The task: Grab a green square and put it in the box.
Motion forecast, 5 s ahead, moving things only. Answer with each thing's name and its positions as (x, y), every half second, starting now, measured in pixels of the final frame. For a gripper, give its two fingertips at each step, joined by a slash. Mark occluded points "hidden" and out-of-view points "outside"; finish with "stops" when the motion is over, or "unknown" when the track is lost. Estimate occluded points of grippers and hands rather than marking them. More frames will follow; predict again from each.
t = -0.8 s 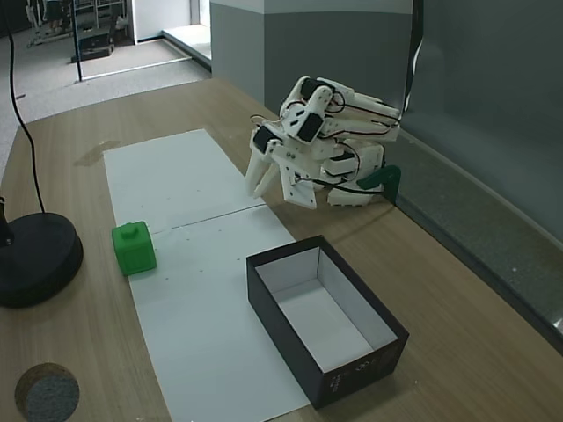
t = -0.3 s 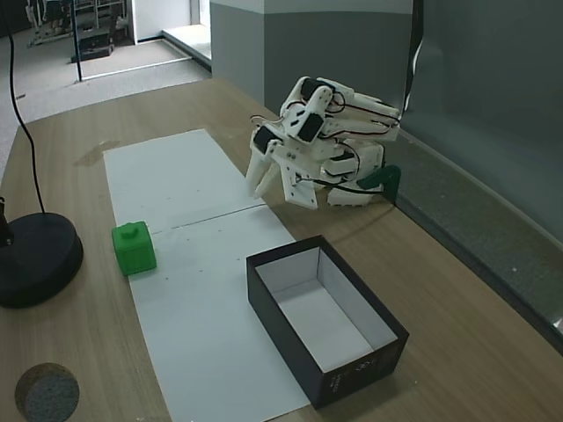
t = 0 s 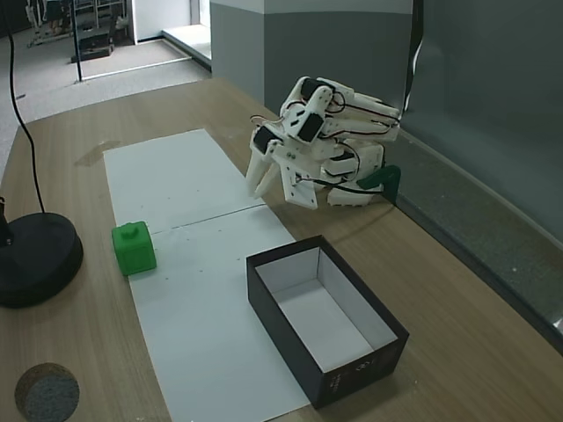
green cube block: (134, 249) (134, 249) (134, 249) (134, 249) (138, 247) (144, 245) (210, 212) (275, 179) (326, 191) (344, 230) (327, 261)
gripper: (254, 198)/(253, 198) (233, 189)/(233, 188) (228, 154)/(199, 132) (168, 187)/(120, 187) (158, 227)/(111, 236) (155, 243)/(127, 249) (125, 171)/(97, 167) (308, 129)/(304, 121) (317, 209)/(314, 217) (349, 214)/(353, 222) (329, 213)/(329, 221)

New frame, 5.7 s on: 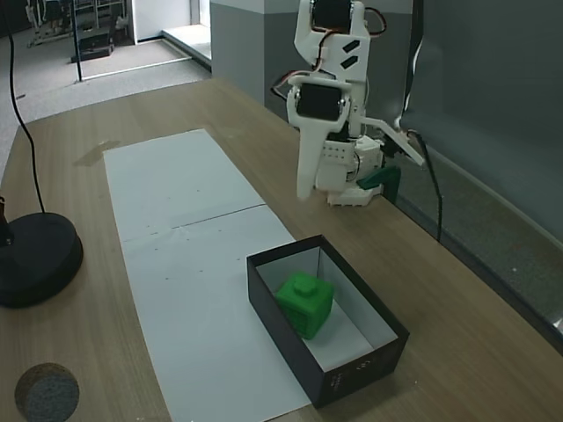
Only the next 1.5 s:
gripper: (312, 202)/(309, 206) (245, 72)/(245, 72) (226, 88)/(226, 88) (218, 158)/(218, 158)

